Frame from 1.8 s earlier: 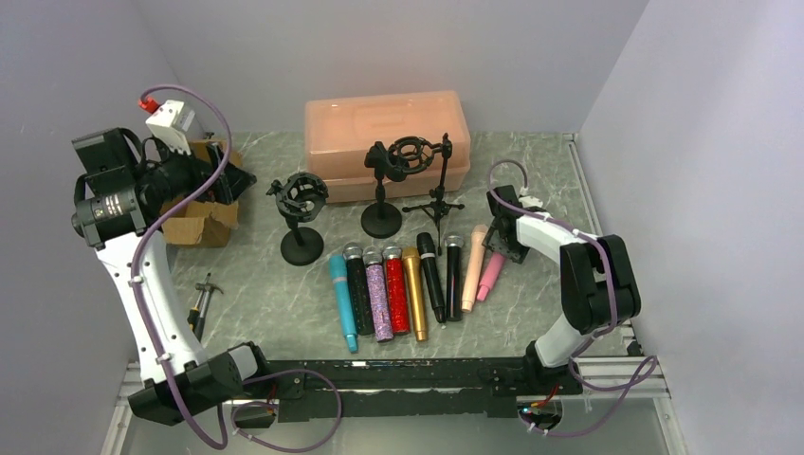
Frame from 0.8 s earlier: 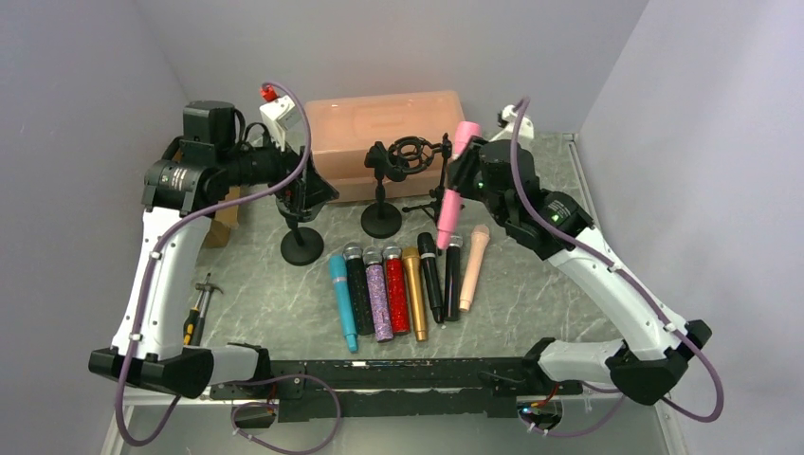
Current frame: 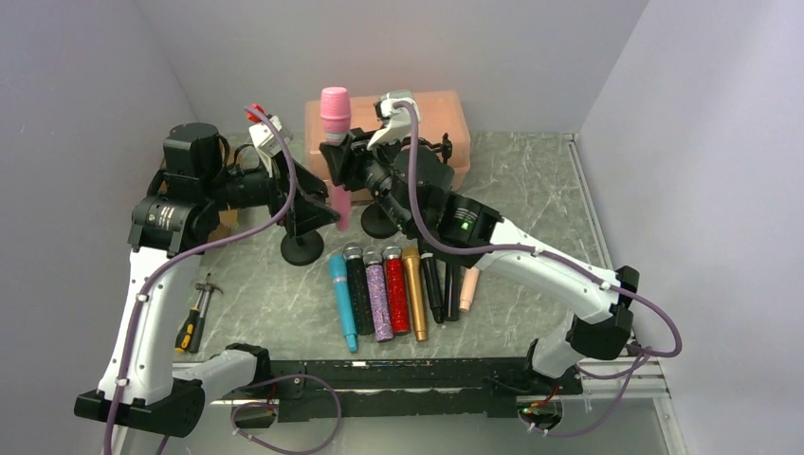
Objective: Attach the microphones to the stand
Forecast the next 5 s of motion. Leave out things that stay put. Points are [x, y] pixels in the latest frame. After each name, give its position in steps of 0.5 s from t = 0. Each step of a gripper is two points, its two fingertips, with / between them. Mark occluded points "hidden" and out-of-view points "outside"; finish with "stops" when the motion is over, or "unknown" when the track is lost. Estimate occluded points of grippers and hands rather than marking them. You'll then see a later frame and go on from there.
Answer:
pink microphone: [338, 158] [308, 162] [307, 162] [307, 156] [302, 148] [299, 157] [300, 162] [299, 162] [295, 162] [298, 141] [301, 133]
round-base stand with shock mount: [299, 219] [299, 219] [299, 219] [299, 219] [299, 219] [299, 219] [299, 219] [299, 218] [297, 216] [296, 207] [295, 200]
robot's left gripper: [325, 184]/[340, 214] [323, 189]/[329, 198] [318, 189]/[326, 200] [256, 154]/[285, 181] [235, 190]/[259, 206] [255, 211]/[275, 224] [266, 198]/[287, 213] [273, 195]/[289, 207] [288, 192]/[294, 197] [290, 173]/[295, 178] [294, 166]/[298, 170]
robot's right gripper: [323, 144]/[340, 141] [293, 153]/[308, 146] [289, 160]/[301, 152] [294, 151]/[307, 142] [287, 144]/[300, 135] [286, 152]/[299, 144] [287, 162]/[301, 154] [286, 163]/[299, 156] [283, 163]/[296, 155] [286, 134]/[299, 127] [287, 133]/[300, 127]

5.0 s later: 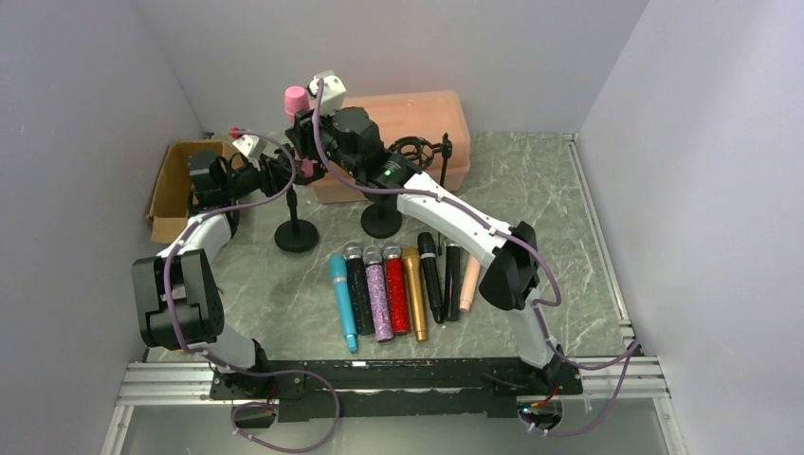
robot's left gripper: [294, 165]/[298, 169] [291, 157]/[296, 160] [292, 157]/[297, 160] [291, 156]/[295, 159] [278, 161]/[298, 170] [250, 173]/[279, 183] [251, 188]/[280, 197] [240, 180]/[271, 192] [248, 192]/[276, 203] stops
robot's right gripper: [287, 133]/[300, 127] [286, 136]/[299, 129] [283, 136]/[296, 129] [279, 135]/[292, 128] [279, 143]/[292, 135] [281, 145]/[297, 136] [292, 147]/[324, 129] [404, 140]/[442, 137] [450, 174]/[472, 173] [432, 158]/[451, 154] [435, 155]/[442, 152]

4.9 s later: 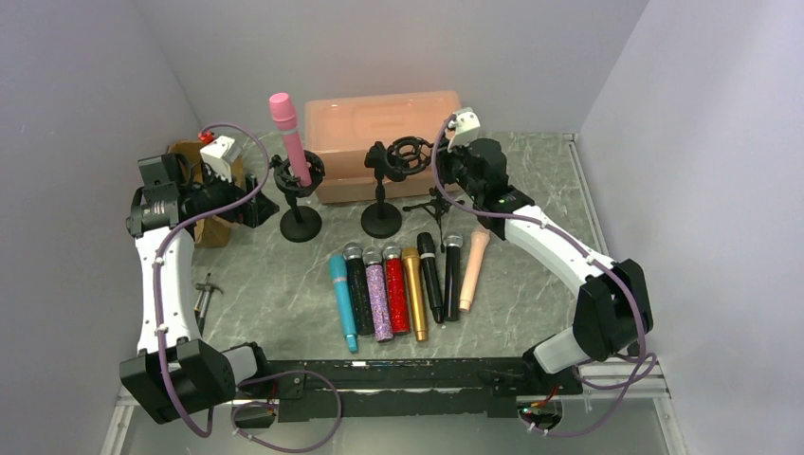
tripod stand with shock mount: [427, 180] [435, 176] [468, 146] [497, 160] [495, 169] [489, 177] stops
peach microphone: [474, 268] [481, 269] [501, 276] [506, 279] stops
robot's right gripper: [435, 155]/[442, 152] [440, 150]/[447, 147] [474, 118]/[482, 115] [518, 131]/[525, 130] [505, 142]/[511, 140] [494, 152]/[508, 145] [502, 165]/[536, 158] [500, 170]/[538, 172] [444, 200]/[470, 203] [372, 270]/[399, 263] [362, 278]/[380, 271]

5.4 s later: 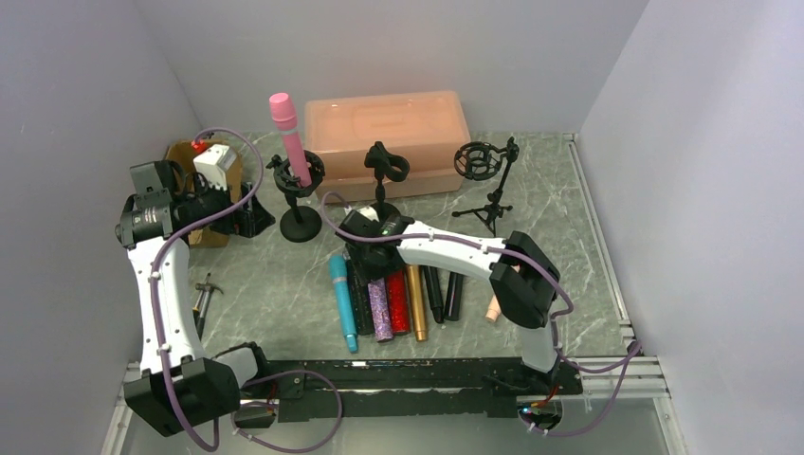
purple glitter microphone: [378, 294] [378, 294] [379, 293] [380, 292] [376, 275] [403, 143] [472, 105] [478, 107] [479, 112] [477, 120] [488, 122]
blue microphone: [343, 302] [343, 302] [342, 302] [338, 303] [328, 305] [320, 308] [312, 311] [302, 316] [292, 320] stops
black glitter microphone: [359, 289] [359, 289] [359, 289] [354, 290] [345, 292] [336, 294] [328, 296] stops
all-black microphone: [432, 278] [432, 278] [433, 278] [439, 277] [452, 277] [451, 277] [443, 277] stops
black microphone with silver head: [456, 277] [456, 277] [456, 277] [461, 278] [473, 280] [472, 280] [465, 278] stops
robot's left gripper: [243, 211]/[273, 218] [244, 212]/[274, 220] [242, 210]/[273, 218] [241, 210]/[272, 218] [244, 209]/[274, 218] [261, 203]/[286, 216] [268, 205]/[291, 220] stops
robot's right gripper: [368, 280]/[384, 273] [368, 282]/[384, 276] [369, 282]/[384, 276] [369, 282]/[385, 277] [364, 265]/[380, 260] [384, 125]/[406, 119] [463, 85]/[485, 80] [470, 84]/[491, 79] [468, 92]/[489, 87] [466, 107]/[486, 103] [482, 109]/[503, 108]

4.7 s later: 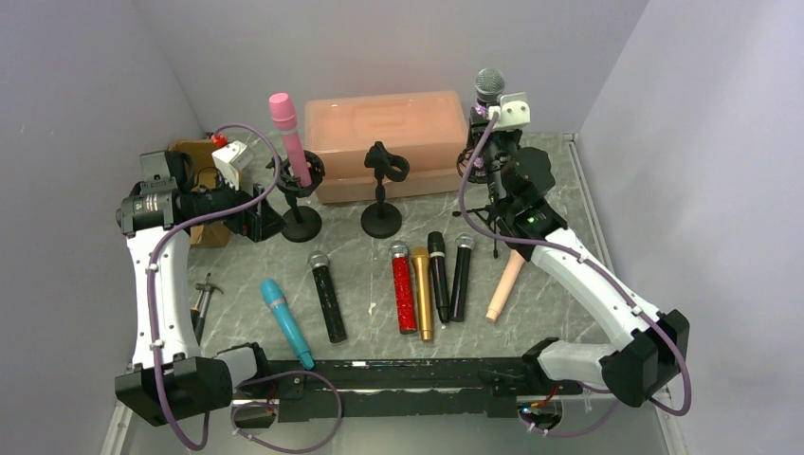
tripod stand with shock mount: [487, 185] [490, 185] [488, 185] [487, 185] [487, 185] [487, 185] [488, 185] [488, 184] [489, 183] [490, 179] [490, 162]
purple glitter microphone: [484, 119] [491, 124] [490, 131] [484, 143] [477, 155] [479, 155] [479, 154] [480, 154] [480, 153] [481, 148] [482, 130]
robot's right gripper: [475, 108]/[495, 105] [486, 110]/[506, 109] [482, 115]/[502, 115] [476, 130]/[496, 129] [470, 151]/[503, 147] [503, 166]/[533, 170] [517, 185]/[538, 191] [508, 180]/[531, 185] [500, 189]/[520, 192] [496, 180]/[503, 181] [497, 156]/[504, 157]

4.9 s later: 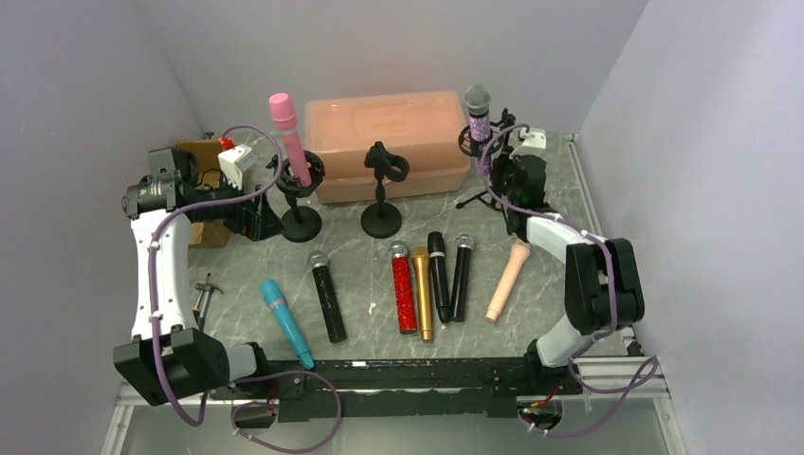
tripod stand with shock mount: [489, 163] [494, 157] [500, 167] [503, 178] [513, 165] [509, 151] stops
purple glitter microphone: [481, 131] [487, 125] [497, 145] [493, 154] [513, 137] [505, 122] [495, 118] stops
robot's right gripper: [496, 161]/[503, 162] [503, 154]/[510, 155] [504, 164]/[523, 169] [511, 180]/[531, 188] [518, 164]/[523, 166] [512, 146]/[517, 148] [498, 157]/[519, 164] [495, 183]/[515, 192] [494, 183]/[516, 191] [412, 178]/[443, 164] [385, 168]/[408, 149]

